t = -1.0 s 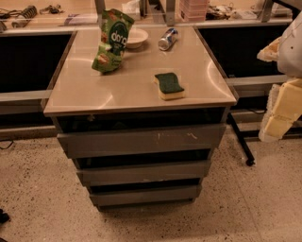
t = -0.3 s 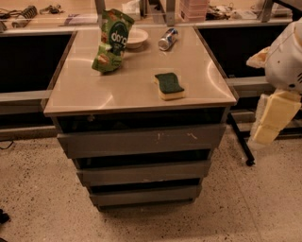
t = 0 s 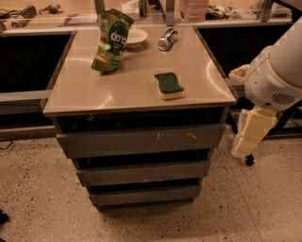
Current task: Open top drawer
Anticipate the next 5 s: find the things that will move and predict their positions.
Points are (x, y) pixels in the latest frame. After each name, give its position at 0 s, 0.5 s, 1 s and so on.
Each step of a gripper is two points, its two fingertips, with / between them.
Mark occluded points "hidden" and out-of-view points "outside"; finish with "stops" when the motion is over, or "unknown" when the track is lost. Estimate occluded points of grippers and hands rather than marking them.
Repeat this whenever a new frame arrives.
robot gripper with yellow fingers: (230, 75)/(238, 155) (213, 90)/(221, 165) (201, 104)/(208, 174) (189, 112)/(196, 176) (181, 117)/(188, 176) (176, 120)/(183, 175) (173, 121)/(179, 173) (170, 121)/(176, 171) (168, 119)/(174, 168) (166, 122)/(174, 171) (166, 126)/(175, 174)

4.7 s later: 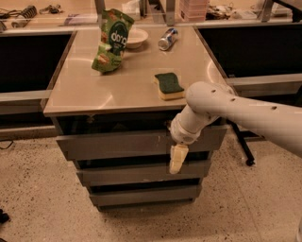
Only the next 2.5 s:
gray top drawer: (142, 139) (142, 142) (142, 144) (142, 145) (142, 147) (142, 151)
robot gripper with yellow fingers: (166, 123)/(174, 172) (166, 128)/(176, 175) (168, 131)/(178, 178) (167, 134)/(179, 181) (166, 136)/(181, 184) (164, 141)/(182, 188)

